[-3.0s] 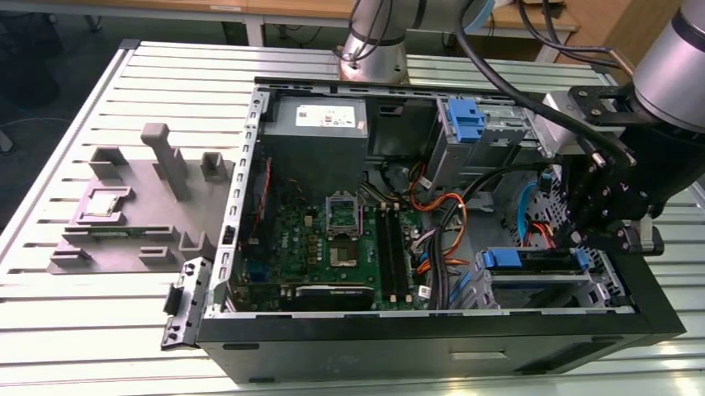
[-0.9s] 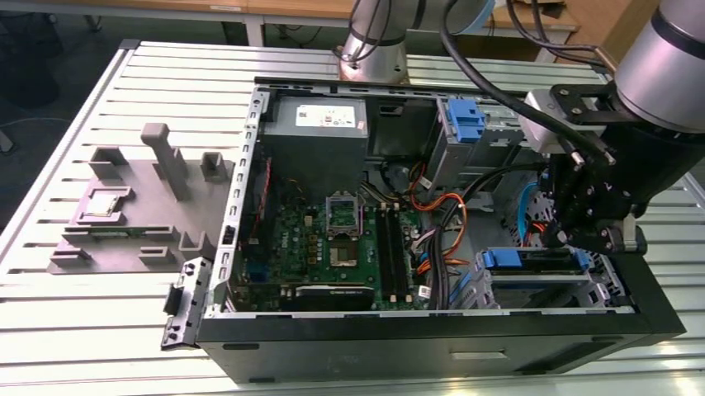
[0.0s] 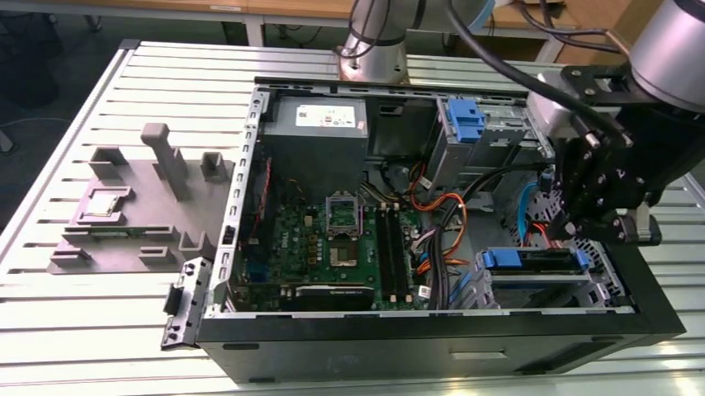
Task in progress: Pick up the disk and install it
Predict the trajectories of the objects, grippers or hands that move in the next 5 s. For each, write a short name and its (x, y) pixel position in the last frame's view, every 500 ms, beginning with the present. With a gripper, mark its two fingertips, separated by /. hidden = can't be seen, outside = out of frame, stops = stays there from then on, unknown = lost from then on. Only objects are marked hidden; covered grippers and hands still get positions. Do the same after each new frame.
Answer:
gripper: (559, 233)/(559, 233) (563, 228)/(563, 228) (560, 228)/(561, 228) (560, 227)/(560, 227) (560, 224)/(560, 224) (555, 212)/(555, 212) (552, 202)/(552, 202) (553, 196)/(553, 196) stops

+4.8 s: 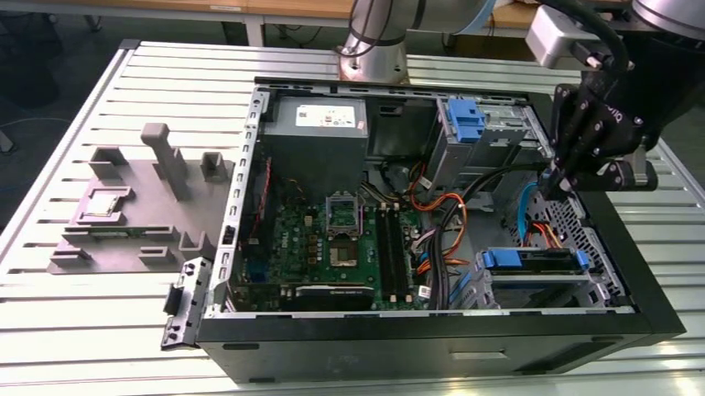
gripper: (552, 194)/(552, 194) (553, 191)/(553, 191) (548, 183)/(548, 184) (546, 181)/(546, 181) (547, 178)/(547, 178) (547, 177)/(547, 177) (548, 176)/(549, 177) (545, 174)/(548, 179) (546, 178)/(552, 187) stops

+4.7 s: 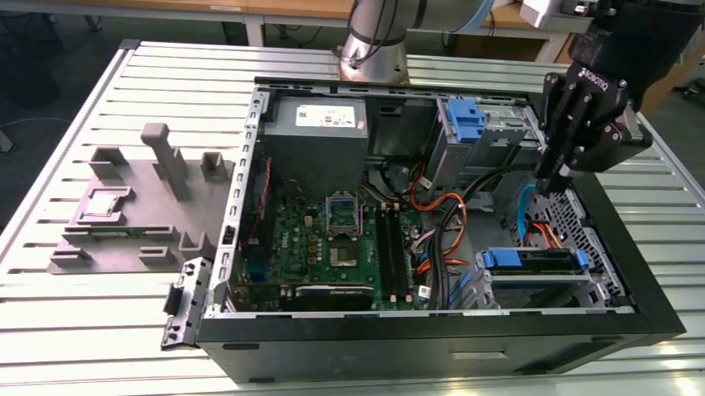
gripper: (544, 176)/(553, 189) (545, 174)/(554, 186) (543, 170)/(552, 182) (540, 169)/(549, 181) (540, 174)/(549, 186) (541, 180)/(549, 191) (542, 187)/(547, 194) (541, 191)/(548, 200) (544, 197)/(548, 202) (546, 199)/(549, 202) (548, 204)/(551, 207)

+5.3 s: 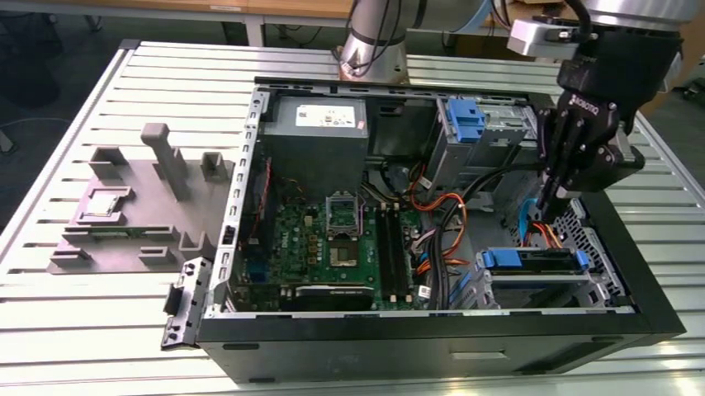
gripper: (549, 209)/(552, 212) (547, 211)/(549, 215) (544, 216)/(547, 220) (545, 218)/(548, 222) (542, 222)/(544, 225) (540, 223)/(542, 227) (539, 223)/(541, 228) (539, 226)/(541, 230) (539, 224)/(541, 228) (539, 225)/(541, 229) (541, 229)/(543, 234)

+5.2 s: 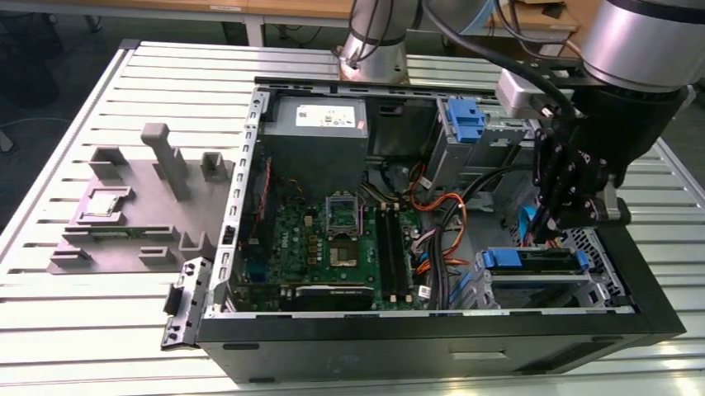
gripper: (542, 231)/(544, 235) (544, 233)/(546, 238) (540, 234)/(542, 239) (541, 236)/(543, 241) (541, 236)/(542, 241) (542, 240)/(544, 245) stops

